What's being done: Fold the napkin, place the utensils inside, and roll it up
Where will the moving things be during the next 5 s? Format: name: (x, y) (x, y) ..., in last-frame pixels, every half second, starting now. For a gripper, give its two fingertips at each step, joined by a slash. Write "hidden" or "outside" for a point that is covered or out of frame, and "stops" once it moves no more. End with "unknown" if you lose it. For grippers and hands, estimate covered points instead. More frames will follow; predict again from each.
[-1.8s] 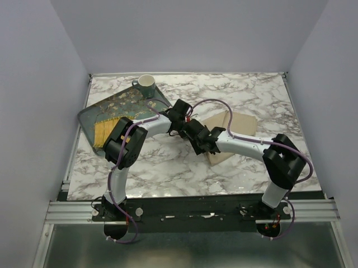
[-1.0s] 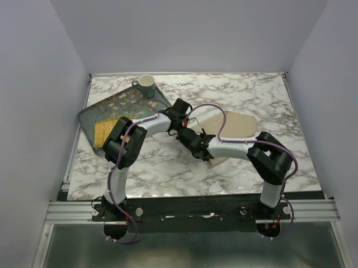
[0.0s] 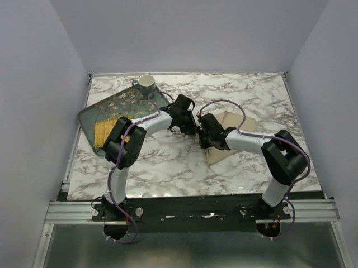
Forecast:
robot's left gripper: (196, 133)/(199, 131) (189, 126)/(196, 125) (191, 135)/(200, 133) (186, 138)/(195, 134) (192, 131)/(193, 130) (196, 126)/(196, 126) (188, 130)/(200, 126) (193, 135)/(204, 130) (195, 138)/(205, 133) (197, 137)/(205, 134) (201, 135)/(201, 135)
robot's right gripper: (200, 145)/(200, 145) (201, 146)/(201, 146) (204, 147)/(204, 147) (204, 147)/(204, 147) (204, 147)/(204, 147) (205, 146)/(205, 146) (205, 146)/(205, 146) (206, 146)/(206, 146) (206, 146)/(206, 146) (206, 146)/(206, 146) (207, 146)/(209, 146)

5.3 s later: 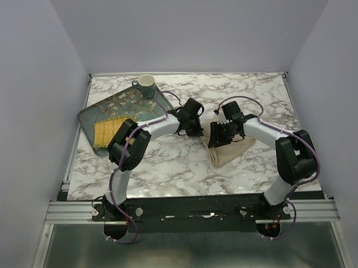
robot's left gripper: (202, 135)/(202, 135) (202, 135)/(202, 135) (201, 135)/(201, 135) (201, 136)/(201, 136) (200, 136)/(200, 136) (200, 133)/(201, 133) (199, 126)/(206, 125) (200, 126)/(206, 126) (206, 132)/(207, 132) (210, 130)/(211, 130) (205, 130)/(206, 130)
robot's right gripper: (209, 146)/(214, 146) (201, 151)/(217, 145) (202, 153)/(213, 148) (206, 151)/(210, 150) (208, 151)/(208, 151) (207, 148)/(207, 148) (210, 145)/(210, 145) (212, 145)/(212, 145) (214, 143)/(214, 143) stops

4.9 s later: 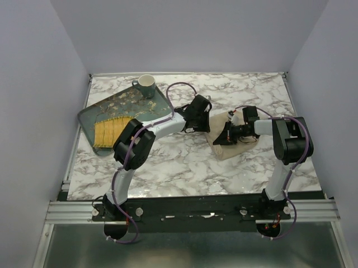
robot's left gripper: (208, 130)/(209, 130) (202, 127)/(203, 127) (199, 132)/(200, 132) (203, 127)/(203, 127) (205, 125)/(206, 125) (208, 124)/(209, 124) (209, 126)/(211, 126) (213, 123)/(214, 123) stops
robot's right gripper: (214, 143)/(214, 143) (214, 143)/(214, 143) (214, 143)/(214, 143) (214, 143)/(214, 143) (215, 142)/(215, 142) (215, 142)/(215, 142) (215, 142)/(215, 142) (219, 135)/(223, 136) (211, 136)/(224, 135) (211, 138)/(224, 136) (212, 138)/(217, 138)

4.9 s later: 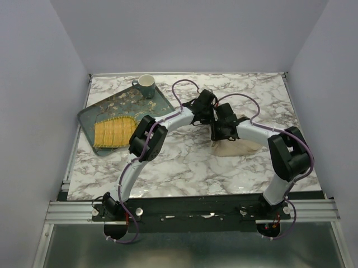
beige cloth napkin: (235, 135) (229, 135) (224, 137) (220, 139) (221, 139) (222, 139) (223, 139) (223, 139) (223, 138) (222, 137) (214, 138)
robot's left gripper: (213, 123)/(214, 123) (201, 123)/(210, 123) (187, 131)/(198, 129) (190, 136)/(199, 134) (194, 136)/(199, 135) (196, 136)/(199, 135) (196, 136)/(199, 135) (196, 136)/(199, 135) (196, 136)/(199, 135) (193, 136)/(198, 134) (179, 134)/(189, 132)
robot's right gripper: (212, 138)/(217, 138) (209, 137)/(211, 137) (202, 144)/(202, 144) (201, 145)/(201, 145) (203, 144)/(205, 145) (208, 137)/(214, 137) (204, 149)/(208, 148) (199, 152)/(207, 150) (201, 153)/(207, 151) (203, 151)/(203, 151) (194, 148)/(194, 148)

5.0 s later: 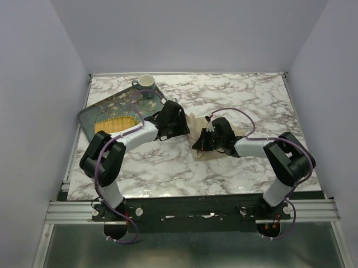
beige cloth napkin: (214, 138) (208, 143) (208, 143) (208, 143) (208, 142) (208, 142) (208, 141) (206, 142) (204, 144) (201, 146) (202, 146)
robot's left gripper: (179, 134)/(189, 132) (181, 137)/(192, 134) (178, 134)/(182, 133) (180, 134)/(182, 134) (181, 134)/(182, 134) (181, 135)/(182, 134) (181, 135)/(182, 134) (181, 135)/(182, 134) (173, 133)/(185, 131) (171, 140)/(182, 139) (186, 142)/(188, 141)
robot's right gripper: (194, 148)/(194, 148) (195, 156)/(195, 156) (197, 157)/(197, 157) (198, 156)/(199, 156) (193, 148)/(203, 146) (189, 153)/(199, 146) (191, 154)/(198, 149) (194, 152)/(196, 151) (191, 151)/(193, 151) (187, 158)/(188, 158) (188, 157)/(189, 158)

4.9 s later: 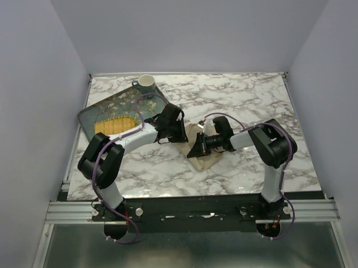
beige cloth napkin: (201, 146) (202, 147) (205, 146) (205, 146) (205, 146) (202, 147) (202, 149) (204, 149) (205, 150) stops
robot's left gripper: (185, 141)/(187, 140) (189, 144)/(189, 144) (191, 145)/(191, 145) (191, 145)/(191, 145) (191, 145)/(191, 145) (181, 137)/(187, 135) (187, 138)/(188, 138) (192, 143)/(192, 143) (192, 145)/(192, 145) (192, 144)/(192, 144) (189, 143)/(192, 142)
robot's right gripper: (188, 157)/(189, 158) (191, 157)/(192, 157) (193, 158)/(202, 155) (190, 157)/(199, 152) (191, 158)/(195, 156) (190, 157)/(193, 157) (193, 159)/(194, 160) (196, 160)/(198, 160) (194, 157)/(205, 153) (190, 162)/(200, 155) (193, 159)/(196, 157)

